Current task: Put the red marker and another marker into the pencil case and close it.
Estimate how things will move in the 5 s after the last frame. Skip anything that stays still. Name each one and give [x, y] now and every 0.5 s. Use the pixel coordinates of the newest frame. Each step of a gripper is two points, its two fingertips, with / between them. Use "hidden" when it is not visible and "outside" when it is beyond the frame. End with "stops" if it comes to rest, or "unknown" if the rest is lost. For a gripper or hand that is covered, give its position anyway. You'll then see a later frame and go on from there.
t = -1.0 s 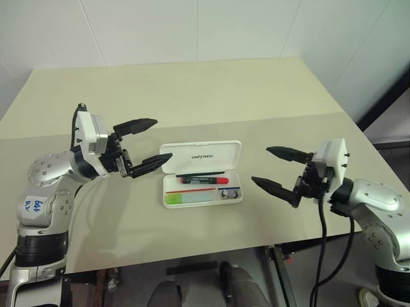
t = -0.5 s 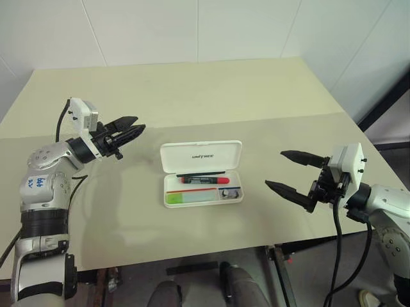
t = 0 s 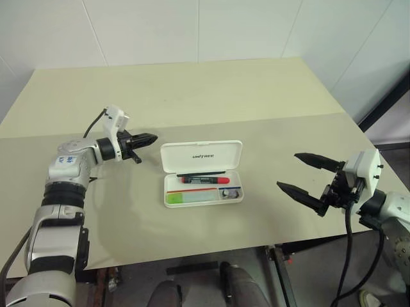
white pencil case: [202, 174] [202, 174] [202, 177] [204, 184] [205, 187] [204, 188] [204, 188] [203, 188] [204, 189] stops
left gripper: [154, 135]/[158, 137] [171, 153]/[171, 154] [177, 152]/[177, 154] [178, 171]/[178, 173] [181, 182]/[181, 184] [186, 188]/[185, 190] [188, 185]/[187, 187] [182, 165]/[185, 170] [172, 139]/[182, 151] [162, 114]/[179, 132] [160, 100]/[179, 124]
right gripper: [294, 155]/[277, 182] [309, 176]/[296, 208] [311, 185]/[300, 219] [308, 184]/[297, 218] [307, 183]/[296, 217] [308, 183]/[296, 216] [305, 182]/[293, 215] [300, 179]/[289, 212] [292, 172]/[283, 206] [285, 166]/[278, 199] [282, 163]/[276, 196]

